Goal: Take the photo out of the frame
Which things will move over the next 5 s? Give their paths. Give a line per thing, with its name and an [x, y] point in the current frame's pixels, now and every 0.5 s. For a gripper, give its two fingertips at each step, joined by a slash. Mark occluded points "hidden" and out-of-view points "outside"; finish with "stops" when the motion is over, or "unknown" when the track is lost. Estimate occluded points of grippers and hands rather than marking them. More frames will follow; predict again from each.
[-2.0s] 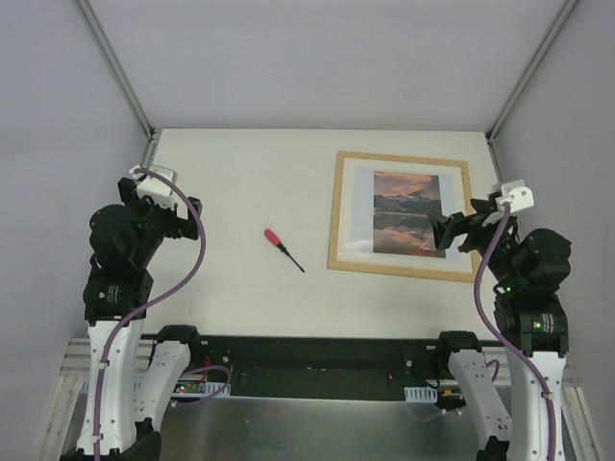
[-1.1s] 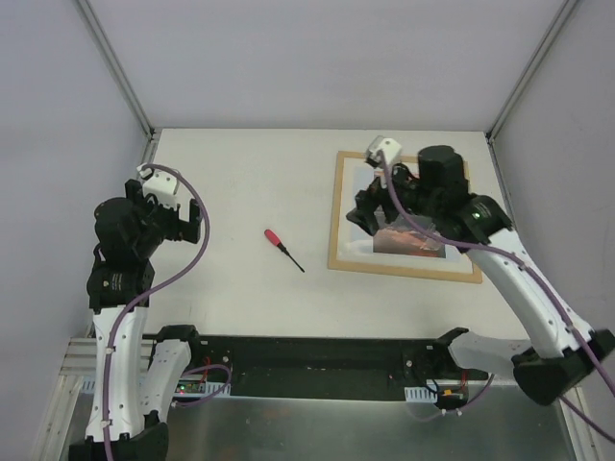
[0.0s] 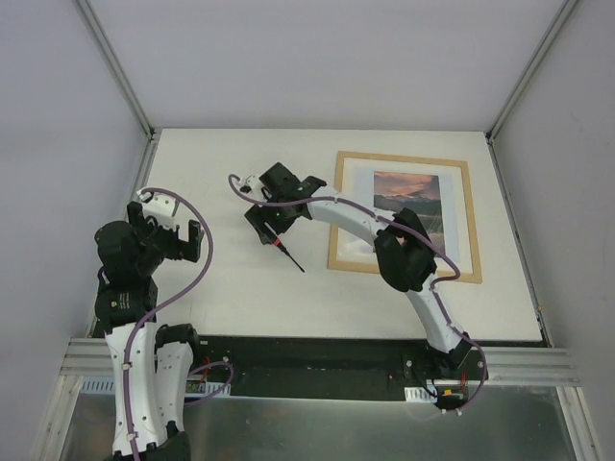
red-handled screwdriver: [283, 250] [283, 250] [283, 250] [293, 251] [339, 262] [391, 293] [406, 304] stops
robot's left gripper: [162, 218]/[201, 229] [166, 220]/[204, 232] [165, 221]/[203, 233] [166, 221]/[204, 233] [168, 221]/[205, 233] [172, 222]/[208, 233] stops
robot's right gripper: [264, 242]/[278, 227] [264, 243]/[278, 229] [267, 246]/[278, 234] [274, 244]/[276, 241] [327, 253]/[329, 248] [387, 303]/[387, 298] [384, 306]/[383, 301] [384, 310]/[383, 298] [359, 266]/[367, 240] [314, 199]/[333, 188] [329, 201]/[342, 197]

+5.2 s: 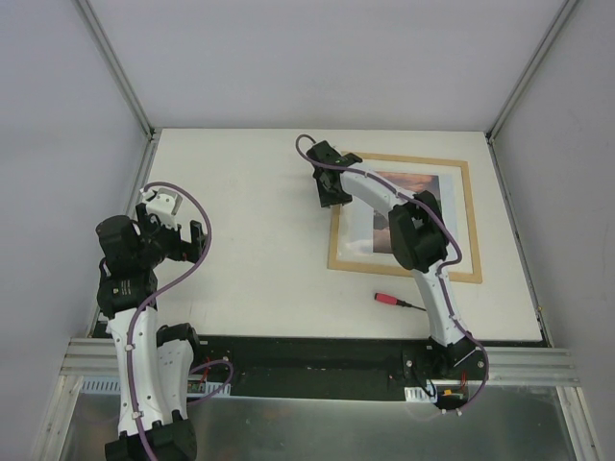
robot's left gripper: [174, 223]/[209, 234] [177, 223]/[211, 235] [180, 223]/[213, 234] [223, 207]/[251, 213] [275, 198]/[294, 187] [313, 194]/[330, 181] [329, 197]/[344, 183] [330, 198]/[345, 183] [328, 197]/[343, 182] stops
robot's right gripper: [331, 206]/[343, 204] [332, 208]/[341, 207] [336, 211]/[338, 210] [337, 211]/[338, 211] [338, 217]/[339, 217] [338, 221]/[339, 221] [338, 223]/[339, 223] [334, 214]/[334, 214] [331, 224]/[343, 223] [334, 229]/[338, 229] [335, 228]/[339, 227]

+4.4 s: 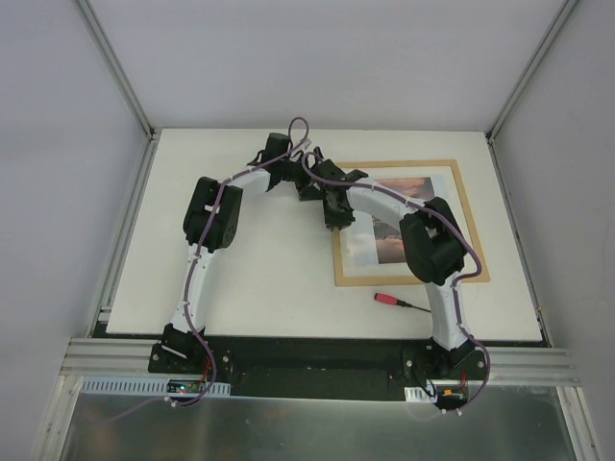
wooden picture frame with photo: [403, 219] [403, 219] [404, 219] [404, 219] [404, 219] [404, 220] [402, 219] [400, 218] [394, 215] [381, 201] [365, 186]
robot's left gripper: [326, 196]/[341, 181] [325, 197]/[339, 182] [328, 198]/[342, 183] [328, 198]/[342, 183] [325, 193]/[337, 177] [322, 192]/[333, 176] [327, 200]/[339, 184] [335, 203]/[345, 190] [336, 202]/[338, 199] [318, 184]/[319, 180] [302, 156]/[304, 152]
robot's right gripper: [334, 229]/[339, 229] [335, 228]/[339, 228] [335, 223]/[336, 222] [332, 221]/[340, 219] [332, 229]/[344, 226] [338, 233]/[339, 233] [337, 232]/[339, 231] [337, 233]/[339, 232] [317, 227]/[342, 217] [328, 193]/[358, 178] [309, 193]/[338, 174]

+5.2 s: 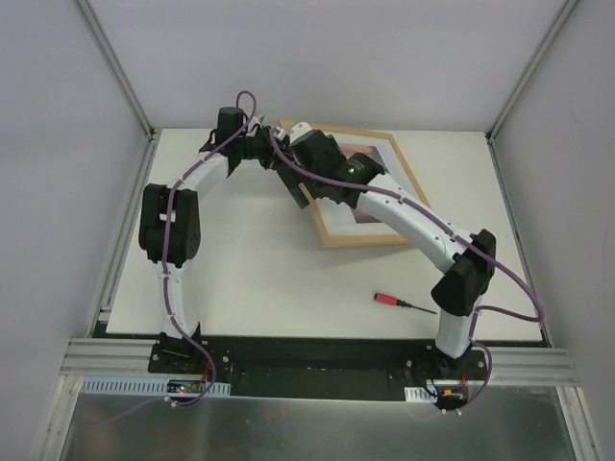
wooden picture frame with photo: [360, 182] [356, 179] [351, 177] [345, 176] [354, 164] [387, 152] [433, 151] [437, 162] [405, 177] [361, 188] [331, 200]
robot's left gripper: [301, 158]/[302, 154] [298, 150]/[300, 146] [294, 147]/[296, 143] [285, 148]/[293, 134] [219, 127]/[231, 105] [212, 165]/[224, 144] [212, 169]/[224, 149] [214, 172]/[226, 153] [222, 192]/[234, 172] [249, 206]/[262, 187] [253, 217]/[268, 200]
robot's right gripper: [303, 193]/[333, 173] [299, 204]/[319, 180] [306, 192]/[314, 181] [311, 184]/[314, 180] [321, 161]/[326, 157] [370, 130]/[376, 128] [454, 116]/[460, 117] [492, 132]/[496, 135] [456, 181]/[459, 184] [417, 196]/[419, 199] [384, 212]/[387, 215]

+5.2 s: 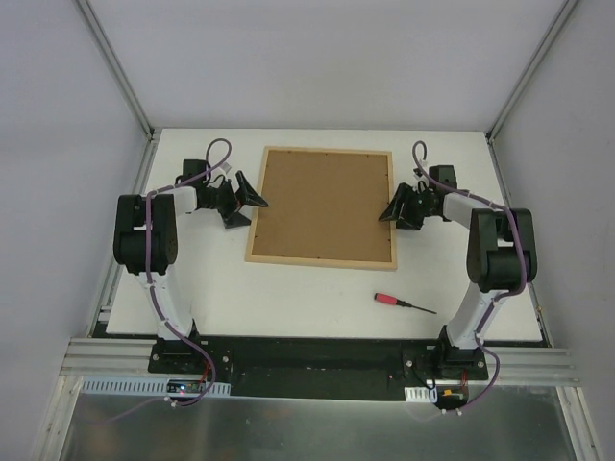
red-handled screwdriver: [404, 303] [404, 303] [404, 303] [393, 282] [372, 240] [352, 198] [341, 172] [338, 170] [336, 176] [333, 187] [332, 199]
robot's left gripper: [252, 220]/[268, 203] [252, 222]/[267, 206] [228, 202]/[245, 190] [194, 212]/[211, 200] [191, 214]/[207, 203] [218, 181]/[234, 176] [308, 171]/[318, 171] [323, 185]/[328, 183] [329, 186]/[329, 186] [327, 198]/[327, 198] [326, 206]/[326, 206]
robot's right gripper: [381, 219]/[394, 225] [390, 226]/[412, 228] [370, 284]/[379, 264] [385, 310]/[388, 289] [387, 297]/[387, 294] [344, 191]/[347, 188] [355, 161]/[356, 165] [353, 155]/[352, 158] [349, 164]/[350, 167] [336, 182]/[341, 187] [335, 197]/[337, 199]

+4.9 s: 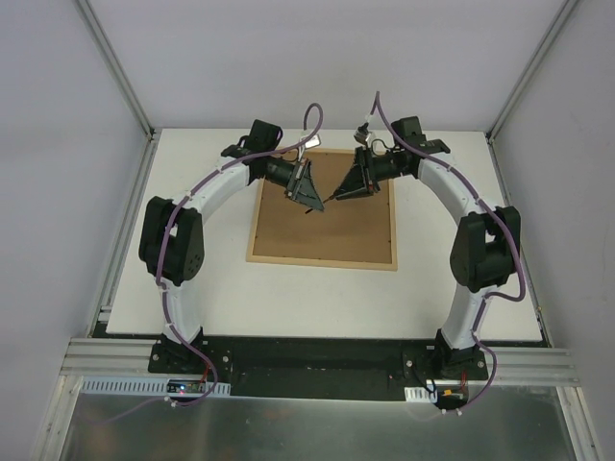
red-handled screwdriver: [332, 197] [332, 206] [310, 210] [288, 221] [282, 222] [280, 221] [278, 219] [292, 207] [302, 200] [312, 194] [310, 192]
wooden picture frame with photo: [324, 206] [324, 206] [324, 206] [325, 206] [326, 206] [326, 206] [326, 206] [330, 207] [336, 209] [343, 210] [344, 210]
robot's left gripper: [326, 206]/[326, 206] [298, 191]/[307, 189] [248, 209]/[267, 204] [252, 231]/[262, 227] [254, 231]/[258, 230] [254, 230]/[256, 230] [253, 232]/[260, 229] [256, 214]/[262, 211] [271, 216]/[274, 215] [271, 221]/[282, 217] [271, 235]/[283, 232]
robot's right gripper: [334, 196]/[337, 198] [335, 205]/[337, 207] [310, 204]/[313, 206] [286, 222]/[289, 225] [283, 222]/[286, 225] [281, 223]/[284, 226] [274, 222]/[279, 223] [315, 173]/[318, 176] [304, 183]/[307, 186] [310, 192]/[314, 195] [314, 188]/[317, 190]

